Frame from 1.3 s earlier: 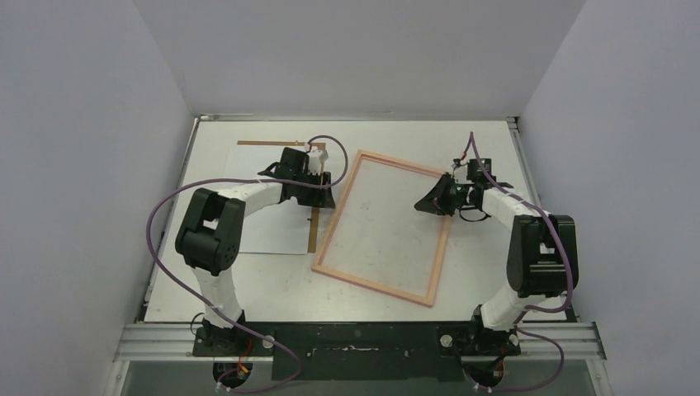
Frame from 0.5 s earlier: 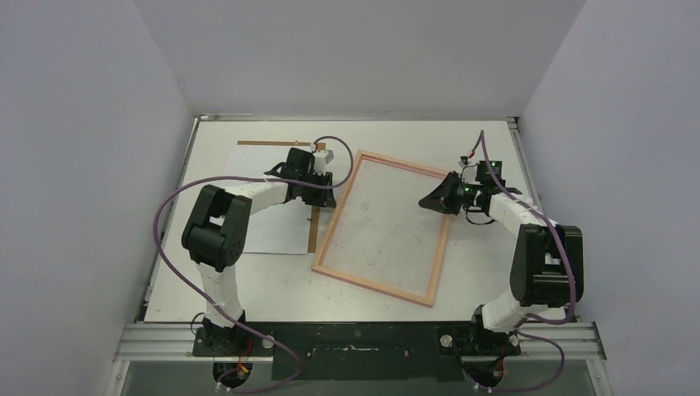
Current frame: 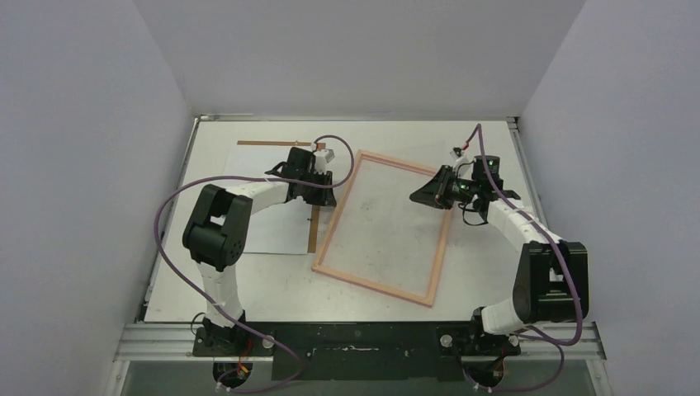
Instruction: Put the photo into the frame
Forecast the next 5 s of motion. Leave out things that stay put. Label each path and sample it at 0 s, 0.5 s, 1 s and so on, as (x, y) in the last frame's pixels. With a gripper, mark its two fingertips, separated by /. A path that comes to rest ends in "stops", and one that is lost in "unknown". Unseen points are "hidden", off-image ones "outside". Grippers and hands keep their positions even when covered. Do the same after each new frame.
robot's right gripper: (411, 196)/(411, 197) (414, 202)/(414, 202) (421, 204)/(421, 205) (419, 209)/(419, 209) (419, 212)/(419, 213) (413, 208)/(430, 219) (416, 208)/(442, 218) (423, 201)/(451, 209) (417, 212)/(428, 214) (408, 234)/(412, 234) (416, 273)/(417, 273)

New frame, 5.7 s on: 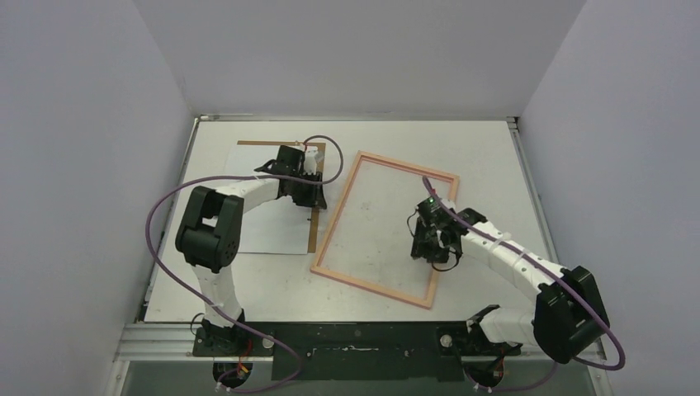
robot's left gripper: (322, 207)/(326, 207) (290, 193)/(301, 193) (202, 203)/(217, 200) (202, 211)/(224, 206) (208, 212)/(227, 208) (200, 212)/(220, 210) (188, 218)/(209, 216) (189, 216)/(211, 214) (184, 218)/(207, 217) (189, 233)/(211, 233) (189, 232)/(211, 233)
robot's right gripper: (416, 257)/(426, 260) (444, 214)/(467, 225) (369, 172)/(396, 176) (300, 196)/(324, 196) (294, 194)/(315, 196) (294, 197)/(311, 199) (297, 197)/(312, 199) (295, 201)/(314, 203) (289, 253)/(311, 253) (281, 254)/(301, 258) (275, 254)/(294, 261)

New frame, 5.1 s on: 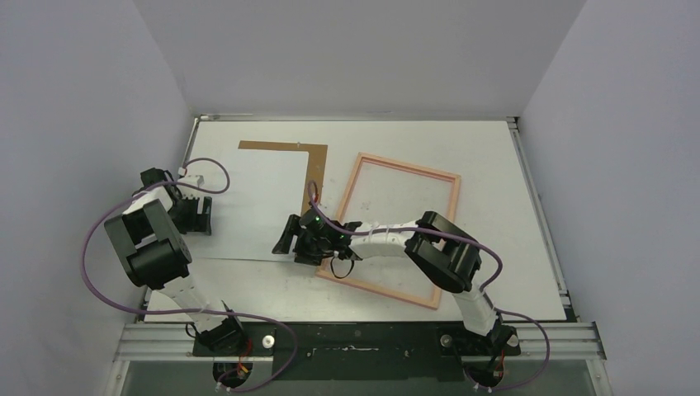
white photo sheet: (255, 203) (253, 202) (253, 202) (253, 202) (254, 202) (254, 202) (250, 200) (235, 202) (286, 200) (340, 203) (373, 209)
robot's left gripper: (189, 232)/(211, 233) (189, 232)/(211, 233) (189, 232)/(210, 233) (189, 232)/(211, 233) (193, 230)/(214, 231) (193, 230)/(214, 231) (193, 234)/(215, 234) (182, 221)/(207, 214) (181, 218)/(205, 208) (188, 216)/(213, 208) (205, 211)/(230, 207)
robot's right gripper: (274, 252)/(293, 259) (264, 246)/(281, 253) (271, 253)/(287, 260) (274, 255)/(289, 261) (274, 254)/(288, 261) (283, 256)/(288, 258) (272, 247)/(273, 247) (268, 236)/(269, 236) (326, 218)/(326, 218) (375, 235)/(375, 235) (407, 254)/(408, 255)

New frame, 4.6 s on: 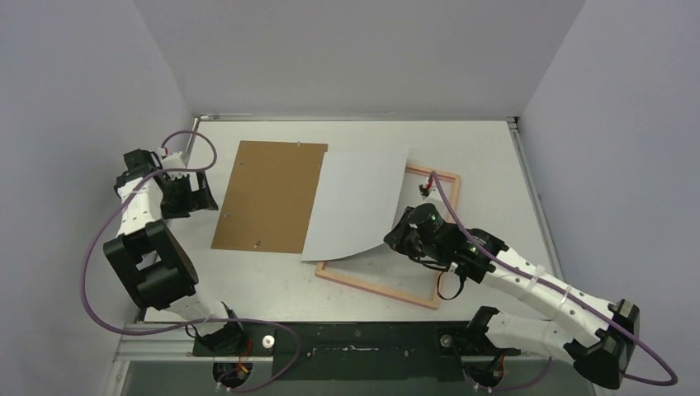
white photo sheet: (355, 205) (379, 210) (388, 217) (391, 221) (393, 223) (393, 225) (393, 226) stops
robot's left gripper: (193, 215)/(218, 208) (208, 211)/(233, 207) (212, 211)/(237, 208) (213, 211)/(238, 208) (214, 212)/(239, 209) (214, 213)/(239, 210) (212, 214)/(237, 211) (198, 221)/(221, 216) (207, 208)/(227, 204) stops
robot's right gripper: (386, 239)/(386, 239) (410, 259)/(410, 259) (418, 271)/(419, 271) (420, 272)/(421, 272) (417, 275)/(418, 276) (408, 269)/(436, 285) (390, 249)/(422, 259) (301, 207)/(331, 206) (299, 207)/(326, 208) (306, 213)/(333, 213) (311, 184)/(339, 182)

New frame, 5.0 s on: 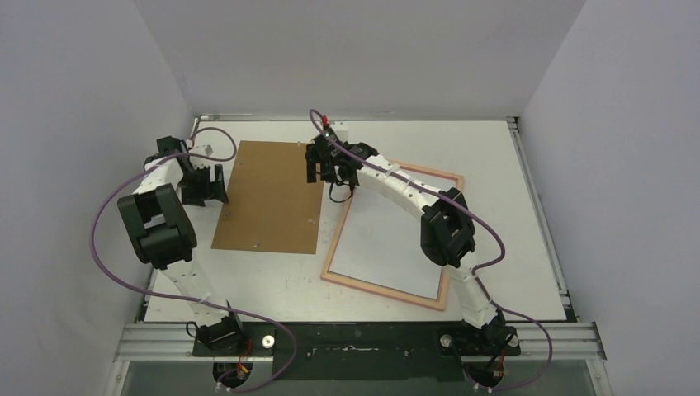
robot's right gripper: (314, 177)/(341, 176) (371, 169)/(399, 172) (440, 184)/(463, 198) (448, 180)/(468, 197) (444, 176)/(459, 194) (439, 161)/(453, 179) (392, 140)/(415, 152) (304, 172)/(330, 177) (302, 193)/(328, 197) (291, 200)/(317, 203) (283, 200)/(308, 205)

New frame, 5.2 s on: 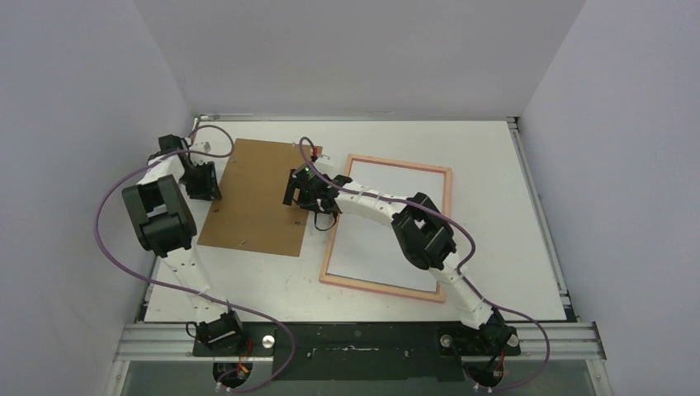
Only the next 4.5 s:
white photo sheet: (390, 225) (390, 225) (390, 225) (390, 225) (391, 225) (393, 226) (396, 226) (403, 226) stops
wooden picture frame: (390, 225) (390, 225) (390, 225) (390, 225) (391, 225) (393, 226) (396, 226) (403, 226) stops
brown backing board: (264, 196) (264, 196) (270, 196) (274, 197) (281, 197) stops
robot's left gripper: (214, 199)/(221, 197) (207, 195)/(209, 195) (221, 193)/(222, 193) (227, 194)/(227, 194) (232, 196)/(232, 196) (225, 204)/(226, 204) (225, 205)/(226, 205) (224, 203)/(225, 203) (229, 198)/(230, 198) (234, 184)/(235, 184)
robot's right gripper: (286, 202)/(311, 208) (287, 202)/(312, 208) (290, 201)/(315, 207) (286, 201)/(311, 209) (285, 187)/(312, 193) (299, 213)/(327, 215) (305, 218)/(332, 220) (311, 211)/(337, 213) (307, 207)/(333, 210) (304, 200)/(330, 204)

